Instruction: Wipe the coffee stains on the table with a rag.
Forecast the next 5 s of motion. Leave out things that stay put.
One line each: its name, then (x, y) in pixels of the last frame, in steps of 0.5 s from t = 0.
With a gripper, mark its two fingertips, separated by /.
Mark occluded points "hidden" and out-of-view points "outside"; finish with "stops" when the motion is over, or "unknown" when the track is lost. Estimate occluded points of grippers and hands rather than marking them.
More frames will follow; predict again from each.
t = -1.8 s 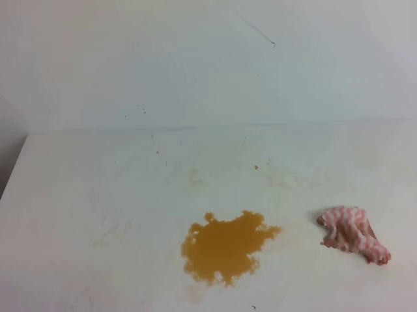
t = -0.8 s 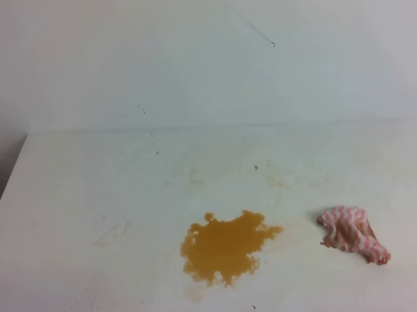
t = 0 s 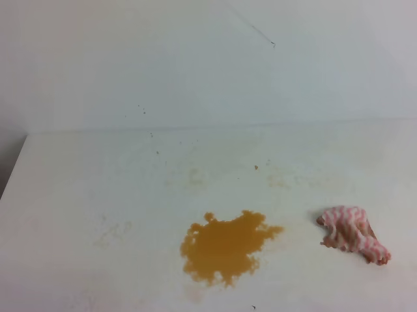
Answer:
pink and white rag: (352, 234) (352, 234) (352, 234) (352, 234) (352, 234) (352, 234) (352, 234) (352, 234) (322, 222) (282, 207) (261, 220)
robot's right gripper: outside outside outside outside outside outside outside (345, 215)/(374, 204) (345, 221)/(352, 217) (288, 200)/(291, 198) (255, 216)/(258, 214)

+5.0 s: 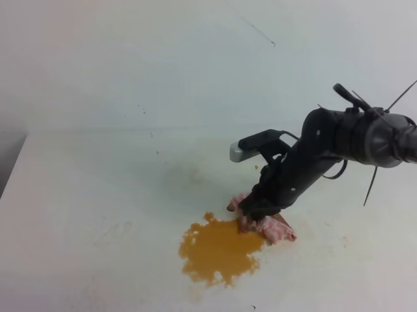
pink and white rag: (261, 220) (237, 231) (212, 214) (181, 265) (203, 239) (224, 211) (239, 191) (237, 223) (207, 258) (176, 249) (203, 260)
robot's right gripper: (255, 216)/(258, 214) (229, 225)/(232, 223) (205, 213)/(209, 211) (170, 253)/(173, 250) (197, 229)/(201, 226) (219, 199)/(221, 197) (235, 181)/(237, 178) (230, 213)/(231, 210) (198, 256)/(199, 253) (169, 239)/(171, 236) (192, 255)/(195, 252)

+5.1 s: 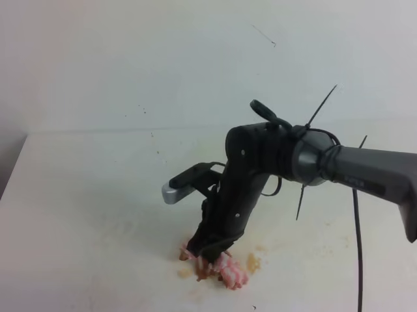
pink and white rag: (214, 264) (245, 235) (269, 216) (284, 215) (298, 213) stops
robot's right gripper: (207, 252)/(210, 250) (258, 224)/(261, 222) (276, 188)/(286, 178) (312, 131)/(325, 116) outside outside outside outside outside outside outside

